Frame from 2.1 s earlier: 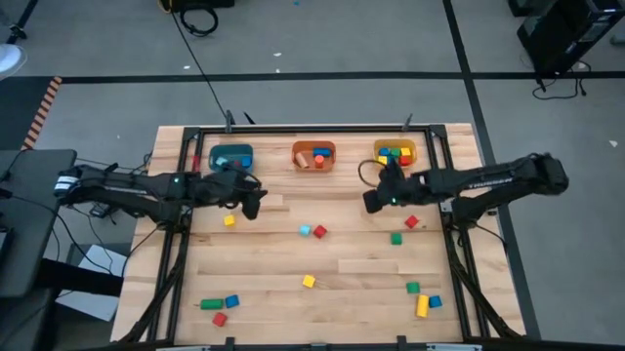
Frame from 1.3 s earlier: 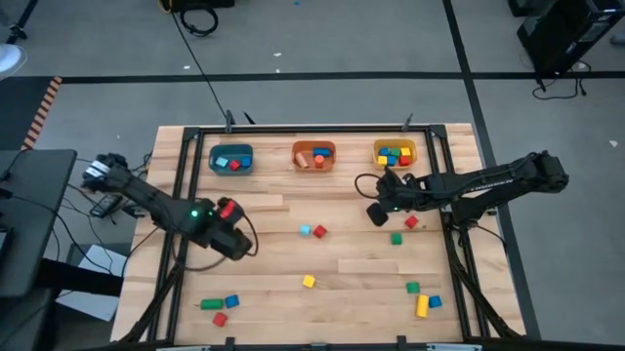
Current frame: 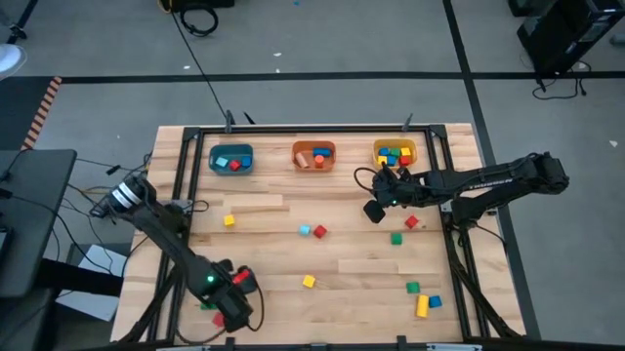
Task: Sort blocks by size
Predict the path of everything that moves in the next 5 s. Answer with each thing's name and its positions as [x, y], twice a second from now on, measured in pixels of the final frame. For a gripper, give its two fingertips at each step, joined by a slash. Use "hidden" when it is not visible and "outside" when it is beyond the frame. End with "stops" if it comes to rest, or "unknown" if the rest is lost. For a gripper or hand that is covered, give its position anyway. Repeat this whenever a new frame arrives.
robot's left gripper: [237, 293]/[240, 305] [233, 292]/[235, 305] [232, 294]/[234, 303] [261, 294]/[264, 303] [273, 229]/[277, 238] [247, 170]/[251, 177] [231, 149]/[238, 154] [230, 146]/[240, 152] [226, 165]/[236, 173] [227, 194]/[233, 206] [225, 215]/[230, 227]
robot's right gripper: [370, 193]/[371, 192] [369, 193]/[370, 192] [369, 193]/[369, 192] [368, 196]/[368, 196] [363, 199]/[363, 198] [359, 191]/[359, 190] [361, 181]/[361, 180] stops

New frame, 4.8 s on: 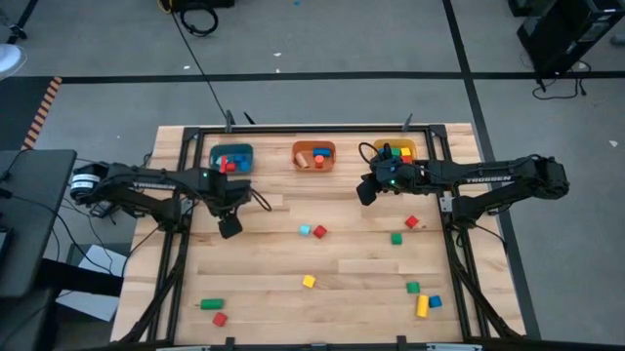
yellow cube: hidden hidden hidden hidden hidden [350, 161] [363, 161] [369, 162] stops
robot's left gripper: [227, 212]/[232, 224] [230, 214]/[234, 225] [232, 220]/[234, 227] [274, 200]/[277, 206] [286, 173]/[291, 177] [329, 162]/[333, 164] [369, 163]/[373, 164] stops
robot's right gripper: [361, 178]/[362, 178] [362, 176]/[362, 176] [363, 173]/[363, 173] [367, 167]/[367, 167] [374, 151]/[375, 151] [369, 163]/[371, 157] [362, 174]/[365, 157] [362, 169]/[364, 158] stops

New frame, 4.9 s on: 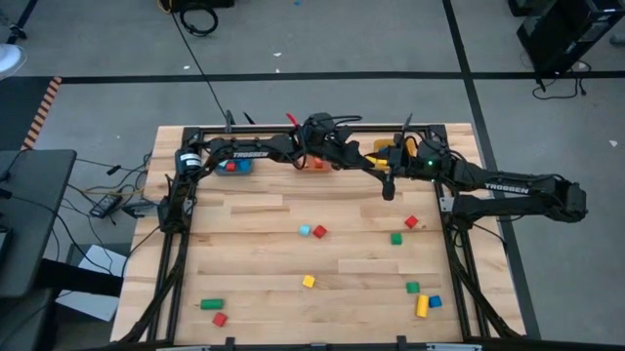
yellow cube: [370, 161] [377, 155] [384, 149] [389, 145] hidden hidden [387, 151] stops
robot's left gripper: [371, 167]/[374, 166] [371, 164]/[374, 163] [368, 147]/[373, 152] [359, 132]/[364, 137] [344, 133]/[347, 141] [302, 140]/[306, 147] [291, 146]/[295, 154] [285, 155]/[290, 164] [285, 192]/[290, 202] [284, 218]/[286, 230] [284, 220]/[287, 231]
robot's right gripper: [361, 168]/[364, 156] [362, 166]/[364, 157] [370, 154]/[374, 147] [386, 149]/[392, 146] [383, 157]/[392, 155] [384, 150]/[395, 150] [379, 164]/[388, 164] [379, 218]/[387, 217] [402, 265]/[409, 262] [408, 281]/[412, 273] [413, 297]/[414, 281]

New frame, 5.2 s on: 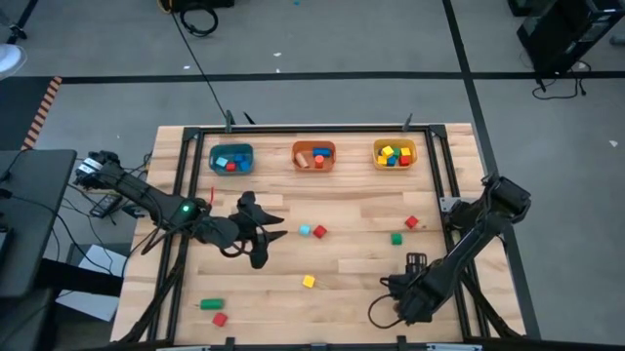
green cube: hidden hidden [377, 252] [348, 190] [329, 161] [317, 141] [316, 134] [316, 132] stops
robot's left gripper: [284, 220]/[287, 231] [284, 220]/[287, 231] [291, 214]/[295, 225] [311, 175]/[316, 187] [314, 142]/[320, 153] [313, 133]/[319, 144] [314, 131]/[318, 138] [315, 133]/[317, 137] [314, 131]/[318, 139] [313, 129]/[319, 141] [310, 123]/[316, 134]
robot's right gripper: [413, 298]/[412, 280] [413, 295]/[412, 286] [371, 256]/[376, 248] [340, 185]/[346, 180] [322, 146]/[325, 141] [311, 142]/[314, 137] [311, 136]/[314, 132] [310, 135]/[314, 131] stops

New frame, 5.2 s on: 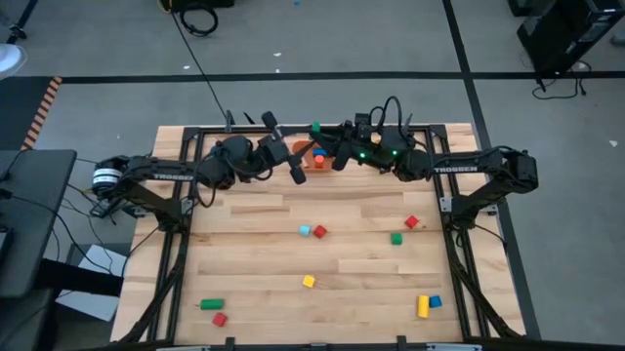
green cube: [315, 129] [316, 129] [316, 131] [314, 130] [304, 122] [283, 124] hidden hidden [237, 167] [237, 167] hidden
robot's left gripper: [313, 126]/[319, 138] [315, 125]/[321, 137] [316, 128]/[320, 135] [315, 126]/[320, 134] [303, 114]/[309, 121] [283, 120]/[290, 124] [245, 143]/[252, 145] [229, 161]/[236, 162] [225, 156]/[234, 158] [228, 153]/[237, 156] [234, 155]/[243, 157]
robot's right gripper: [310, 132]/[312, 127] [310, 134]/[311, 130] [309, 136]/[311, 131] [308, 139]/[310, 132] [322, 138]/[326, 130] [336, 158]/[343, 149] [338, 166]/[344, 156] [337, 168]/[343, 158] [336, 177]/[341, 167] [355, 186]/[363, 178] [399, 204]/[411, 199]

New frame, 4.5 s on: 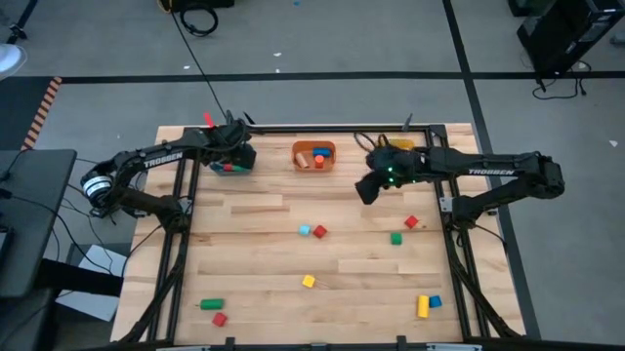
robot's left gripper: [228, 153]/[237, 156] [234, 155]/[243, 157] [259, 157]/[266, 164] [280, 164]/[285, 172] [285, 179]/[288, 188] [288, 180]/[292, 190] stops
robot's right gripper: [355, 186]/[363, 178] [399, 204]/[411, 199] [408, 218]/[418, 211] [411, 223]/[419, 215] [405, 224]/[411, 215] [414, 220]/[420, 211] [409, 227]/[422, 215] [417, 230]/[424, 223] [395, 212]/[402, 206] [386, 151]/[395, 146] [392, 155]/[403, 150]

